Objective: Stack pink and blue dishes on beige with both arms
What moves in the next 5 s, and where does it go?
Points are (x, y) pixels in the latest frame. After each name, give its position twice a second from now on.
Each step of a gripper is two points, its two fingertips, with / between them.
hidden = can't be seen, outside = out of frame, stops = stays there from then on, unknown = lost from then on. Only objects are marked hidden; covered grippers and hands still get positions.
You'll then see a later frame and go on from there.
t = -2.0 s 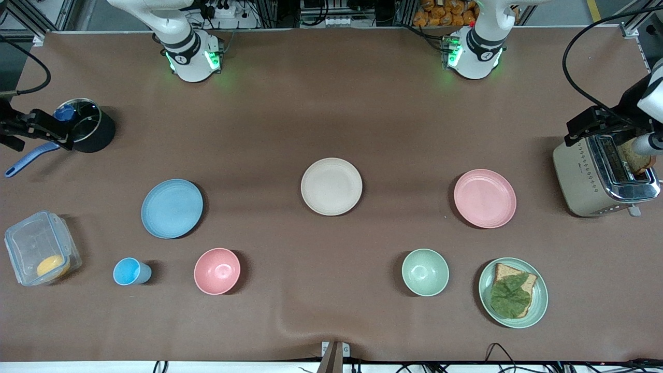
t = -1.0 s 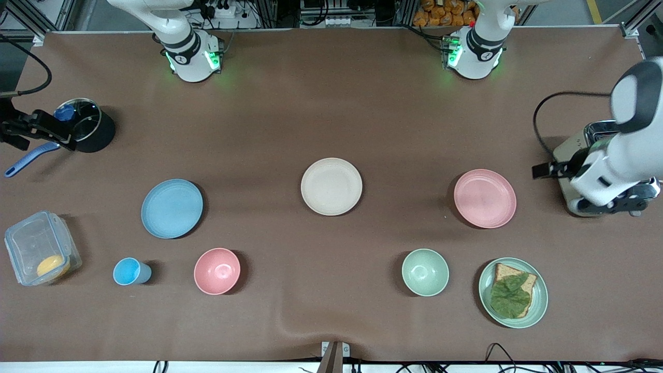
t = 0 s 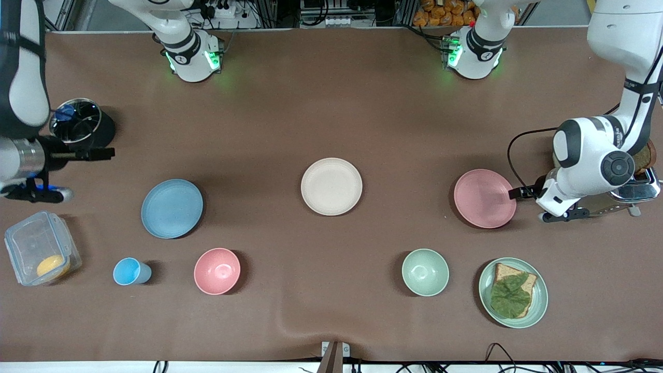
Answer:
pink plate: (485, 198) (485, 198) (489, 198) (484, 203) (449, 190) (405, 176) (364, 167) (344, 170) (339, 175) (335, 179) (334, 182)
blue plate: (172, 208) (172, 208) (172, 208) (172, 208) (172, 208) (179, 202) (190, 194) (198, 191) (202, 190) (204, 189) (215, 187)
robot's left gripper: (512, 197)/(539, 194) (508, 198)/(533, 195) (514, 198)/(520, 197) (516, 200)/(518, 199) (483, 185)/(485, 184) (439, 174)/(441, 174) (394, 165)/(395, 165) (373, 172)/(374, 172) (369, 175)/(371, 175) (363, 179)/(364, 179) (360, 183)/(362, 183)
robot's right gripper: (79, 148)/(112, 151) (101, 172)/(130, 176) (126, 185)/(152, 188) (135, 191)/(158, 194) (146, 195)/(159, 197) (153, 195)/(154, 195) (159, 185)/(159, 185) (173, 180)/(173, 181) (177, 179)/(177, 179) stops

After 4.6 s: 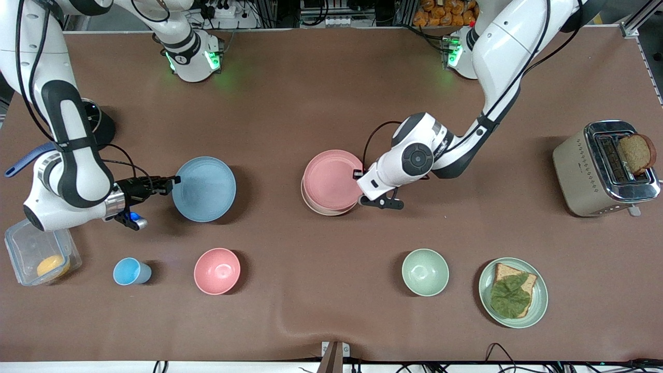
blue plate: (204, 189) (219, 187) (233, 186) (260, 185) (287, 184) (314, 182) (327, 180) stops
robot's left gripper: (363, 181)/(364, 181) (359, 183)/(361, 184) (353, 188)/(366, 190) (413, 200)/(445, 199) (498, 170)/(541, 172) (530, 159)/(576, 159) (555, 152)/(601, 149) (560, 145)/(605, 141) (563, 138)/(606, 134) (559, 138)/(602, 133) (557, 138)/(600, 134)
robot's right gripper: (179, 178)/(179, 178) (180, 178)/(181, 178) (187, 175)/(188, 176) (236, 171)/(237, 171) (271, 170)/(272, 170) (290, 165)/(291, 165) (303, 160)/(304, 161) (308, 161)/(309, 161) (295, 158)/(310, 170) (211, 160)/(237, 173) (105, 170)/(138, 171)

